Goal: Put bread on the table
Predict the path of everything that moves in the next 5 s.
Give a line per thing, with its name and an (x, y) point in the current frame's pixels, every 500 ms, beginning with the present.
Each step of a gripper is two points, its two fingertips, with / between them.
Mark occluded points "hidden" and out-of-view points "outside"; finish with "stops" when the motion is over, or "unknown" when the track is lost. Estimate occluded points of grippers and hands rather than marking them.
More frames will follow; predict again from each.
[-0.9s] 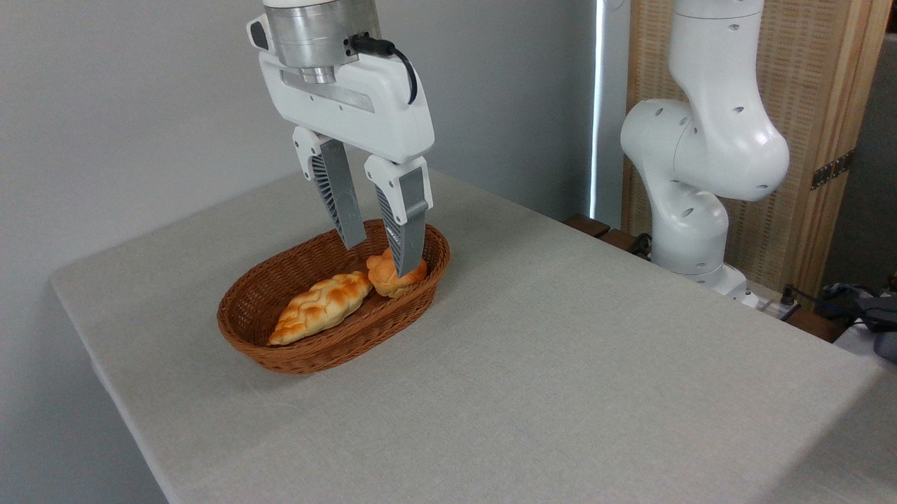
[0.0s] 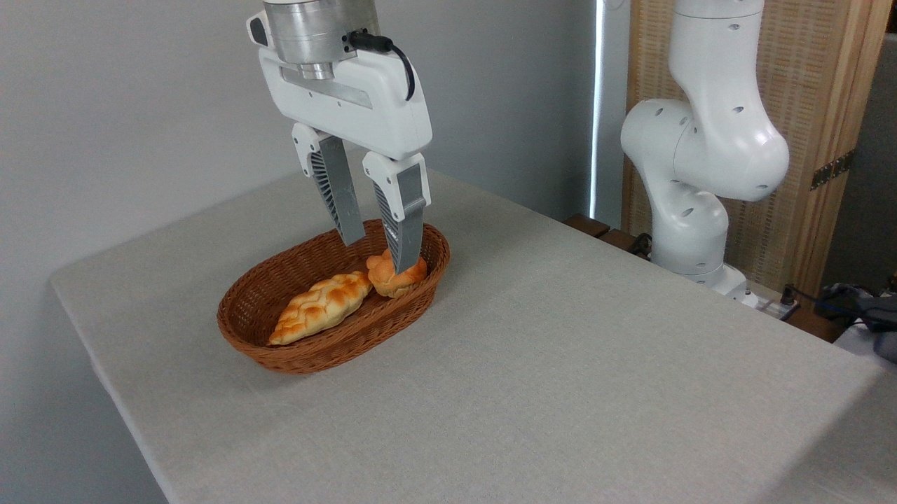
robot gripper: (352, 245)/(402, 273) (357, 240)/(407, 268) (358, 225)/(396, 255) (368, 218)/(391, 249) (381, 231)/(395, 262) (392, 243)/(401, 274) (396, 254)/(402, 286) (397, 257)/(402, 287) (396, 259)/(402, 284) (396, 262)/(400, 281) (383, 255)/(389, 272)

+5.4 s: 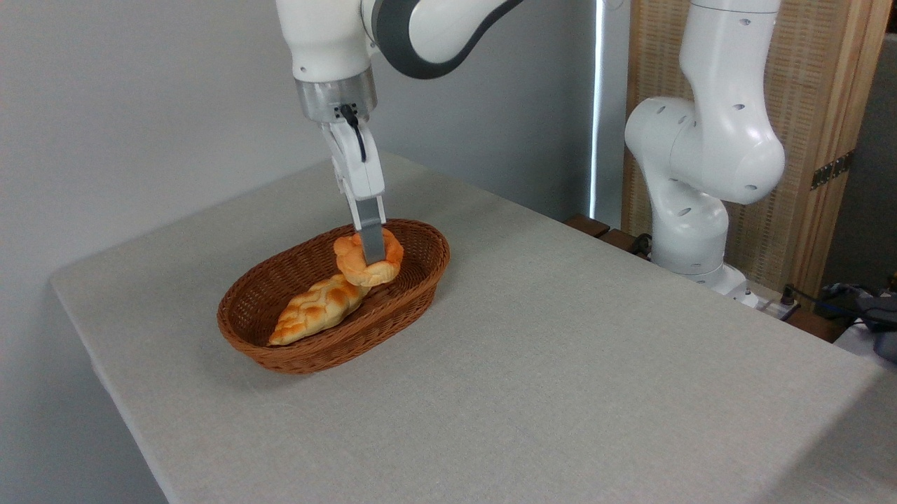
round orange bread roll: (369, 258) (351, 284) (327, 368) (322, 391) (321, 403) stops
robot gripper: (367, 245)/(376, 262) (346, 270)/(364, 287) (324, 353)/(337, 374) (321, 377)/(332, 398) (318, 375)/(336, 407) (310, 364)/(331, 400) (341, 313)/(373, 346) (361, 267)/(408, 295) (352, 249)/(408, 276) (347, 241)/(398, 271) (342, 235)/(390, 266)

